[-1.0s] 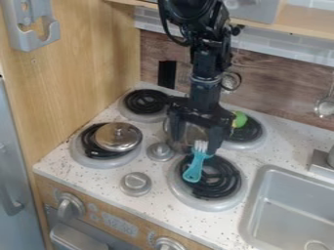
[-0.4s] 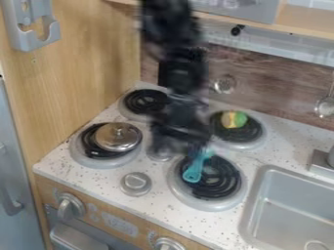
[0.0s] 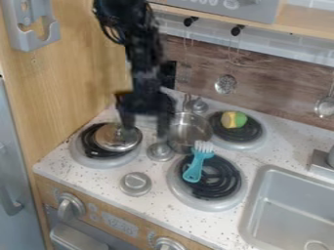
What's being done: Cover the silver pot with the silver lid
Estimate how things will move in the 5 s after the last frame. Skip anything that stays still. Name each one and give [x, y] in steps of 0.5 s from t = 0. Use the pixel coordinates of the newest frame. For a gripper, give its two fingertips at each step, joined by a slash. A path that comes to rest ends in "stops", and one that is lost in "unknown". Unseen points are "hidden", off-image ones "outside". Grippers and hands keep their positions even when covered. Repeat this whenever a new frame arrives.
silver lid: [118, 137] [118, 137] [118, 137] [120, 136] [119, 138] [116, 141] [138, 133] [166, 122] [183, 122] [189, 127] [195, 129]
black robot gripper: [128, 130]/[162, 138] [114, 124]/[146, 130] [115, 129]/[144, 133] [112, 136]/[137, 138] [107, 137]/[130, 139] [110, 139]/[123, 140] [132, 131]/[142, 132] [160, 121]/[169, 122] [177, 121]/[186, 123] [184, 129]/[192, 131] [188, 132]/[197, 134]

